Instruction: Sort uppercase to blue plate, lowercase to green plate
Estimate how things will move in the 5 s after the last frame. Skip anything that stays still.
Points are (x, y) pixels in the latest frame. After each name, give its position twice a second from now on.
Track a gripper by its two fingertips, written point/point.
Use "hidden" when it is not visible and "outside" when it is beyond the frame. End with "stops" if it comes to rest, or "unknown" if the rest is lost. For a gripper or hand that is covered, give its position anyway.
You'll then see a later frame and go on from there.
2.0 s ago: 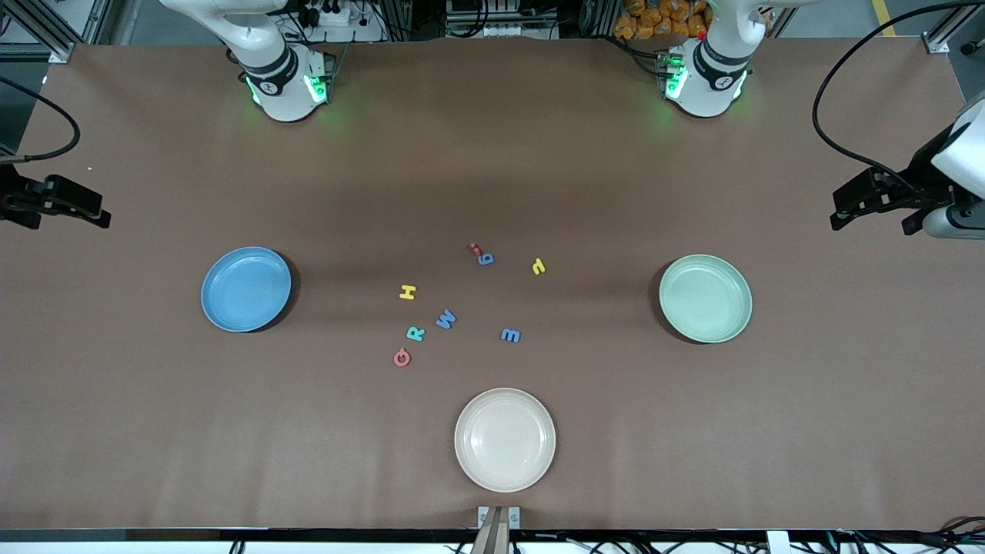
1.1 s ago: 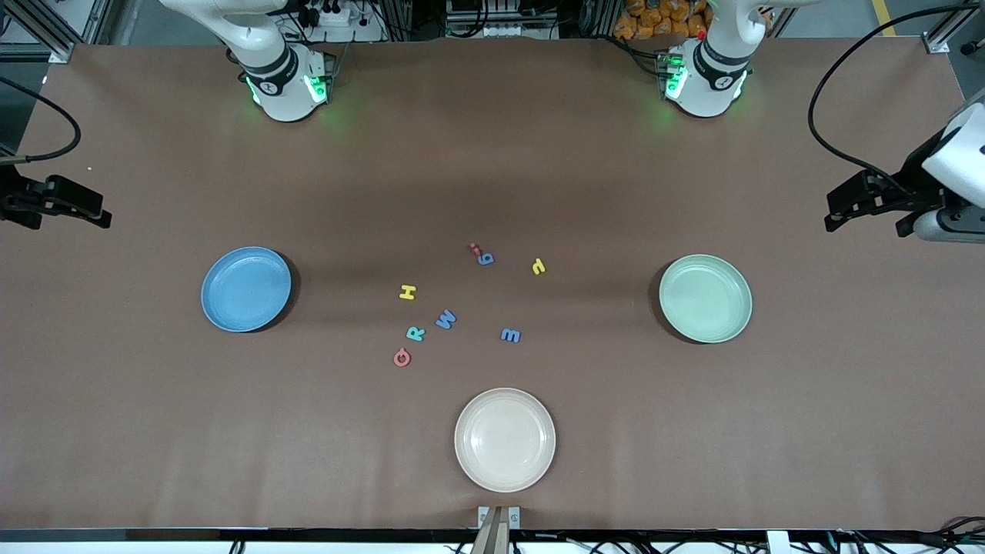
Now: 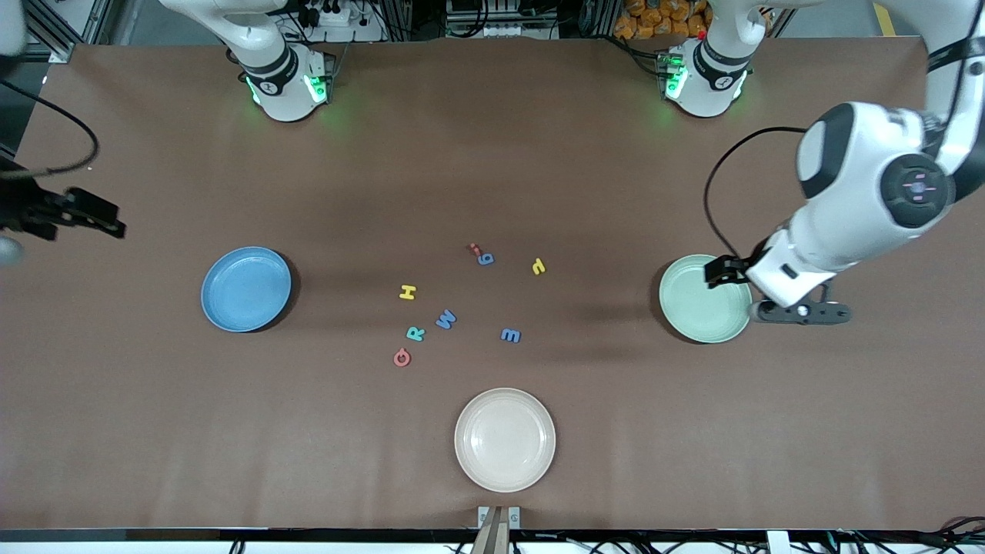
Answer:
yellow uppercase H: (408, 292) (408, 292) (408, 292) (408, 292) (408, 292) (408, 292) (408, 292) (408, 292) (408, 292) (384, 309) hidden
robot's left gripper: (712, 285)/(763, 286) (660, 297)/(708, 293) (601, 301)/(644, 288) (569, 306)/(606, 288) (543, 297)/(575, 274) (529, 286)/(560, 263) (523, 284)/(554, 261) (523, 283)/(553, 261) (524, 279)/(544, 264) (528, 274)/(536, 267) (547, 291)/(555, 283)
robot's right gripper: (60, 235)/(122, 233) (145, 265)/(198, 267) (254, 267)/(299, 279) (357, 263)/(395, 274) (384, 270)/(418, 277) (397, 282)/(425, 288) (399, 286)/(424, 290) (398, 290)/(420, 293) (401, 293)/(416, 295) (385, 307)/(399, 308) (311, 323)/(327, 323)

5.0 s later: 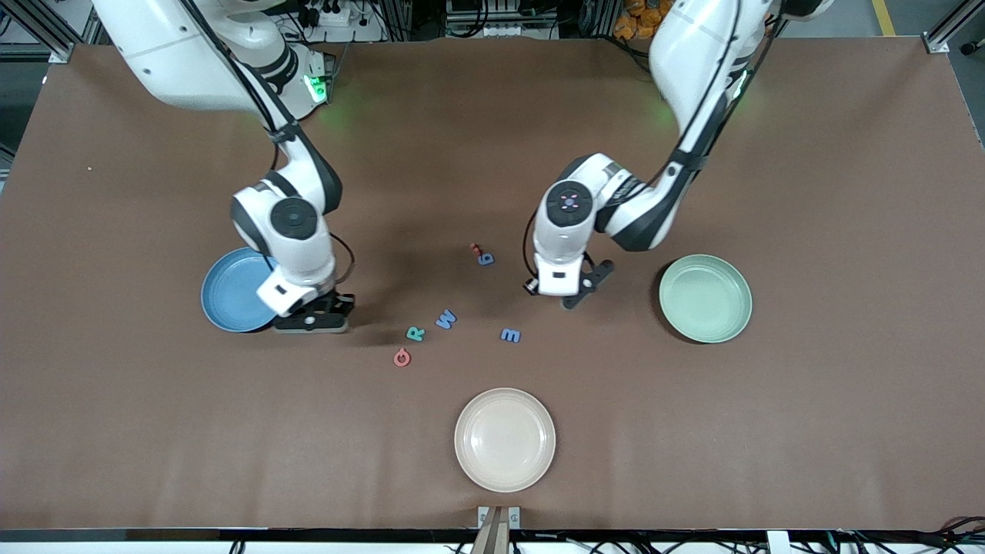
robot's left gripper: (545, 289)/(553, 282) (602, 303)/(610, 295) (669, 307)/(678, 299) (710, 290)/(720, 283) (698, 294)/(729, 273) (661, 320)/(699, 297) (587, 323)/(626, 304) (538, 326)/(572, 303) (535, 349)/(553, 314) (529, 368)/(540, 330) (511, 365)/(520, 328)
robot's right gripper: (315, 324)/(331, 323) (256, 300)/(273, 299) (225, 288)/(242, 285) (250, 287)/(288, 286) (335, 296)/(368, 303) (373, 323)/(402, 334) (384, 339)/(413, 349) (389, 343)/(413, 352) (392, 349)/(415, 356) stops

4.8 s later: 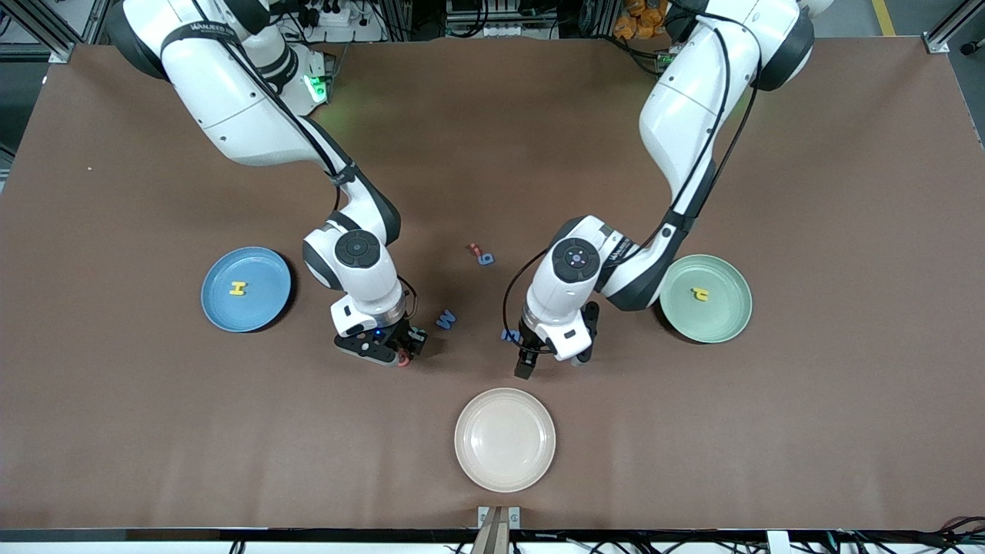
red uppercase Q: (402, 357) (402, 357) (402, 357) hidden hidden hidden hidden (245, 300) (248, 307) stops
blue lowercase m: (509, 336) (509, 336) hidden (509, 336) (509, 336) hidden hidden hidden (657, 308) (690, 298) hidden
robot's left gripper: (520, 372)/(529, 334) (511, 363)/(518, 326) (505, 353)/(513, 317) (510, 344)/(519, 307) (511, 343)/(520, 307) (512, 339)/(518, 313) (518, 332)/(521, 319) (556, 333)/(559, 318) (640, 320)/(645, 306) (698, 304)/(704, 290) (692, 311)/(709, 275)
robot's right gripper: (393, 352)/(411, 357) (394, 355)/(413, 361) (396, 359)/(412, 364) (386, 365)/(402, 369) (357, 367)/(374, 370) (328, 350)/(346, 351) (267, 298)/(285, 298) (219, 289)/(238, 287) (233, 287)/(269, 287) (334, 281)/(365, 286) (385, 303)/(412, 312)

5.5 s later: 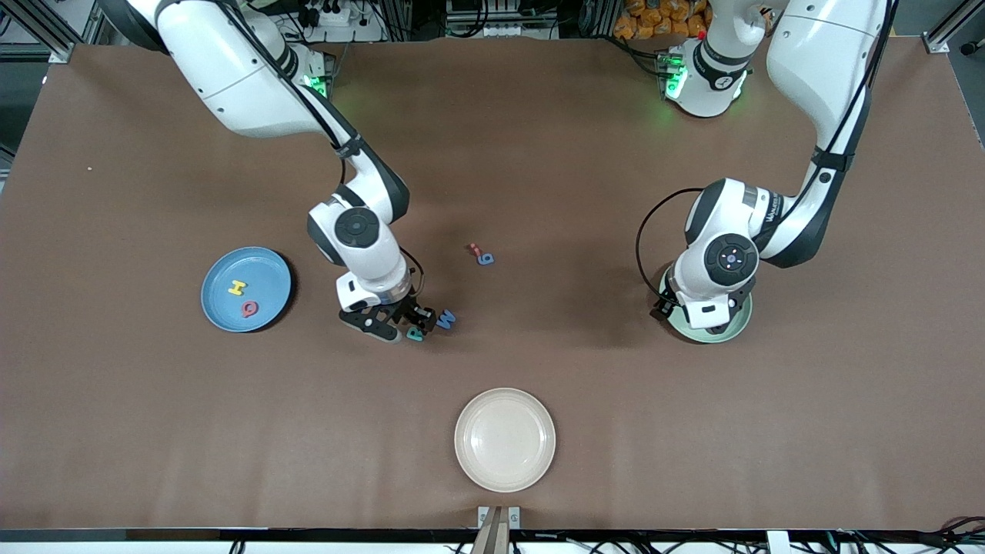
teal uppercase R: (416, 334) (416, 334) (416, 334) hidden hidden hidden hidden hidden hidden (246, 295) (246, 295)
robot's left gripper: (660, 307)/(682, 272) (660, 308)/(681, 273) (656, 307)/(678, 272) (654, 306)/(676, 272) (645, 304)/(668, 271) (632, 303)/(657, 270) (575, 286)/(606, 259) (513, 264)/(546, 241) (476, 263)/(509, 242) (464, 260)/(496, 240) (466, 261)/(497, 242)
robot's right gripper: (398, 321)/(424, 332) (399, 329)/(424, 340) (401, 333)/(422, 342) (403, 335)/(420, 342) (404, 337)/(419, 342) (371, 341)/(387, 344) (318, 310)/(336, 311) (239, 294)/(257, 292) (220, 291)/(241, 289) (218, 291)/(248, 288) (234, 291)/(261, 289)

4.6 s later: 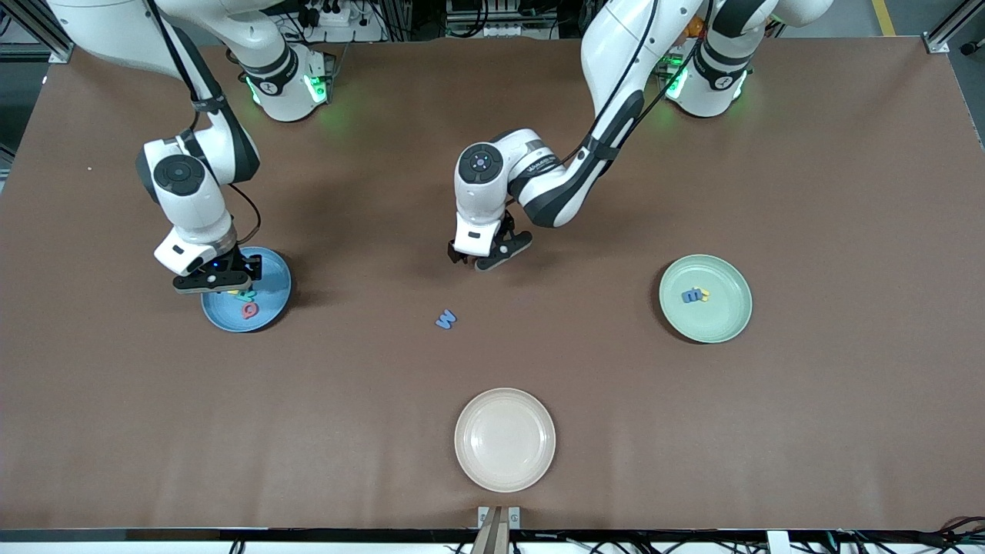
robot's left gripper: (465, 260)/(497, 241) (465, 261)/(496, 241) (468, 256)/(486, 245) (472, 254)/(476, 252) (490, 257)/(493, 254) (590, 300)/(593, 296) (681, 308)/(683, 304) (700, 301)/(702, 297) (717, 293)/(720, 286) (701, 302)/(719, 273) (662, 303)/(685, 269)
robot's right gripper: (219, 291)/(249, 288) (238, 290)/(265, 289) (264, 290)/(287, 289) (275, 290)/(294, 290) (349, 294)/(367, 297) (399, 311)/(419, 319) (420, 323)/(438, 334) (434, 318)/(452, 329) (436, 323)/(452, 333) (437, 325)/(449, 332) (419, 326)/(432, 333)

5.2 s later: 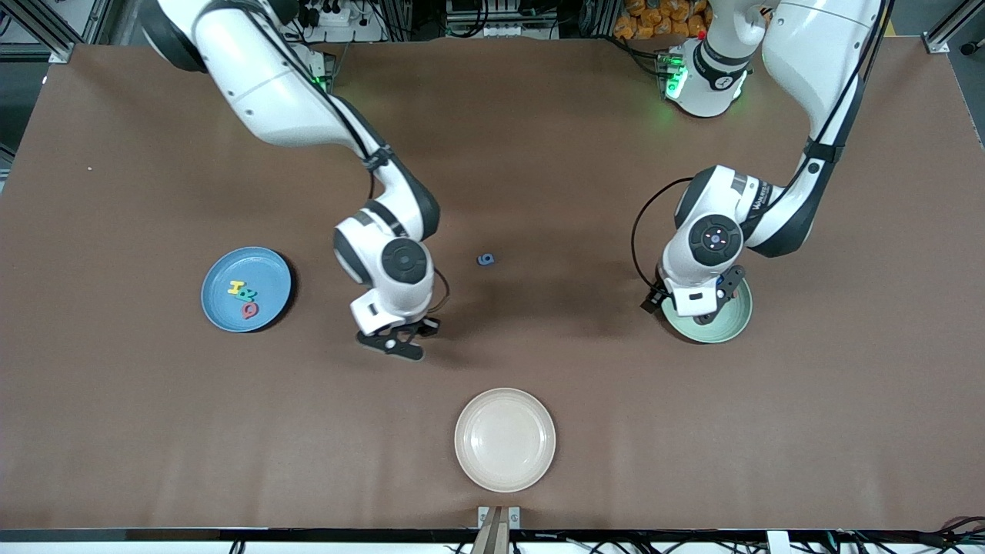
blue lowercase g: (485, 259) (485, 259) (485, 259) (485, 259) (485, 259) (485, 259) (485, 259) (491, 261) (545, 278) (598, 296) (639, 309)
robot's left gripper: (652, 301)/(675, 268) (606, 305)/(628, 271) (546, 300)/(557, 262) (500, 278)/(498, 240) (496, 278)/(490, 243) (495, 281)/(489, 246) (492, 277)/(487, 243) (488, 271)/(486, 257) (496, 277)/(495, 267) (567, 302)/(565, 291) (661, 316)/(660, 304)
robot's right gripper: (399, 329)/(414, 333) (324, 319)/(340, 319) (231, 290)/(247, 289) (231, 287)/(248, 286) (224, 287)/(255, 285) (216, 284)/(252, 283) (174, 287)/(218, 288) (127, 282)/(175, 282) (87, 258)/(139, 258) (73, 230)/(127, 230) (69, 220)/(133, 221)

